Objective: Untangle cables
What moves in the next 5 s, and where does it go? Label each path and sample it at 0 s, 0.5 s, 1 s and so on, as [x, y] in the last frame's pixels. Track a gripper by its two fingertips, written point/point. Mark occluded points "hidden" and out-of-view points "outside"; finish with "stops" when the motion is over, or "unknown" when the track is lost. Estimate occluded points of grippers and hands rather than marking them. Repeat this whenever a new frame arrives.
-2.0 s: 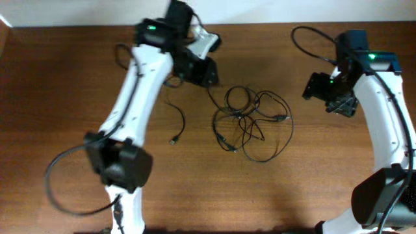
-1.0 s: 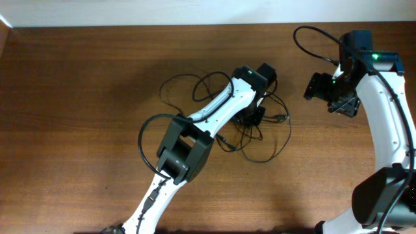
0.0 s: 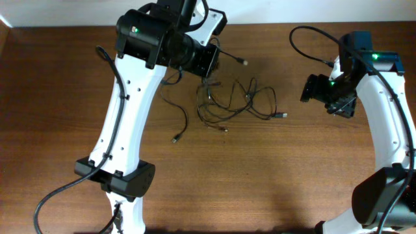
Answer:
long thin black cable: [197, 101] [199, 106] [199, 104] [199, 99] [200, 92] [204, 87] [206, 77] [188, 103] [191, 125] [189, 120] [188, 117]
thick black USB cable: [234, 98] [238, 111] [238, 115] [236, 112] [230, 114] [238, 113] [264, 118] [262, 133] stops
short kinked black cable: [228, 104] [229, 110] [230, 110] [230, 108] [233, 110] [235, 111] [246, 116] [249, 118] stops
robot's left gripper: [213, 64]/[218, 65] [206, 73]/[229, 87] [241, 98]/[241, 98] [240, 62]/[240, 62] [226, 36]/[226, 36] [221, 33]/[221, 33] [139, 33]/[139, 33] [140, 45]/[140, 45] [194, 109]/[212, 113] [206, 110]/[224, 120] [216, 116]/[216, 116]
robot's right gripper: [302, 99]/[330, 110] [302, 100]/[330, 112] [302, 100]/[330, 111] [297, 96]/[323, 107] [248, 89]/[266, 88] [238, 97]/[238, 97] [306, 99]/[306, 99] [299, 120]/[300, 120] [290, 117]/[310, 124] stops

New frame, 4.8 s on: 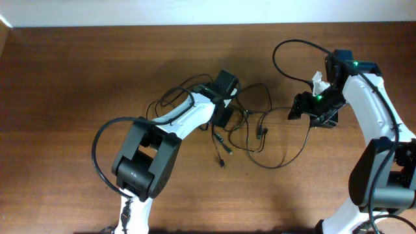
long thin black cable: [188, 116] [188, 118] [188, 120] [187, 122] [177, 119] [168, 115] [164, 112] [163, 110] [161, 112] [110, 122] [34, 140]
robot's left gripper: [213, 115]/[219, 118] [218, 104]/[226, 108] [198, 118]/[208, 130] [205, 127]/[205, 127] [126, 59]/[126, 59] [172, 99]/[172, 99] [178, 86]/[196, 85] [162, 80]/[188, 72] [171, 95]/[185, 90] [134, 46]/[134, 46] outside

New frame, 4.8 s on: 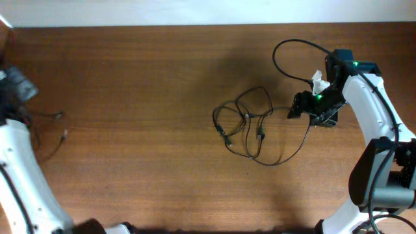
long thin black cable: [34, 130] [35, 155] [35, 180] [36, 190] stops
thick black USB cable: [262, 133] [263, 133] [264, 133] [264, 133] [265, 133] [260, 112] [241, 92] [199, 87] [193, 106] [197, 121] [205, 127]
short kinked black cable: [247, 121] [247, 121] [247, 121] [247, 121] [247, 121] [246, 117] [243, 116] [238, 122] stops
robot's left gripper: [11, 90]/[11, 90] [2, 191]/[11, 161] outside/[18, 70] [202, 91]/[229, 97] [244, 131]/[257, 133] [249, 133]/[251, 133] [219, 20]/[219, 20] outside [111, 30]/[111, 30] [201, 101]/[213, 104] [184, 110]/[194, 116]
robot's right gripper: [290, 117]/[310, 123] [290, 118]/[310, 124] [290, 117]/[310, 124] [325, 104]/[352, 121] [324, 105]/[352, 120] [324, 105]/[352, 121] [321, 103]/[348, 119] [299, 97]/[325, 108] [300, 99]/[327, 111] stops

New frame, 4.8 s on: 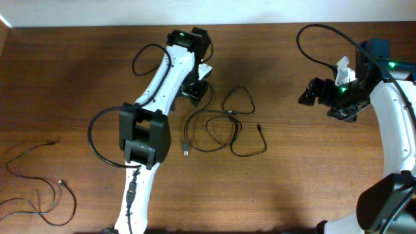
thick black USB cable: [205, 126] [206, 128] [195, 128] [136, 126] [77, 124] [30, 123] stops
short kinked black cable: [237, 124] [237, 124] [237, 124] [237, 124] [237, 124] [237, 124] [237, 124] [237, 124] [236, 124] [234, 115] [216, 82]
robot's left gripper: [183, 98]/[198, 105] [188, 119]/[194, 123] [193, 115]/[205, 122] [142, 36]/[142, 36] [10, 126]/[32, 102] [114, 36]/[153, 39] [222, 98]/[230, 124] [233, 99]/[233, 127] [217, 117]/[226, 123] [221, 123]/[221, 123] [167, 45]/[167, 45]

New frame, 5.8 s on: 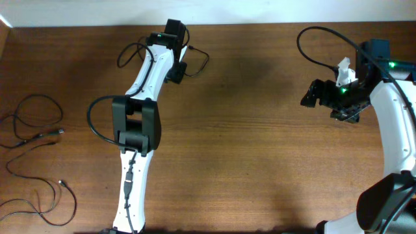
short kinked black cable: [170, 60] [164, 60] [163, 60] [163, 60] [163, 60] [124, 68] [14, 75] [56, 84] stops
robot's left gripper: [164, 75]/[175, 80] [120, 6]/[127, 6] [136, 30]/[152, 26] [151, 71]/[166, 64] [146, 85]/[165, 83] [136, 45]/[136, 45] outside outside/[11, 31] [93, 51]/[134, 46] stops
robot's right gripper: [302, 103]/[330, 114] [303, 102]/[330, 114] [303, 103]/[330, 114] [302, 104]/[330, 115] [303, 102]/[330, 113] [303, 102]/[330, 113] [302, 105]/[330, 117] [302, 106]/[330, 118] [309, 113]/[346, 118] [316, 105]/[355, 106] [299, 140]/[333, 136]

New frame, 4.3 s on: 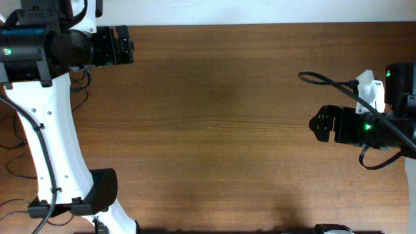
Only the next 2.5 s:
robot's left gripper: [93, 51]/[134, 46] [93, 51]/[134, 46] [93, 51]/[134, 46] [93, 51]/[134, 46] [92, 107]/[134, 106] [114, 143]/[149, 143]
robot's right gripper: [311, 123]/[348, 129] [305, 135]/[340, 132] [296, 143]/[329, 140] stops

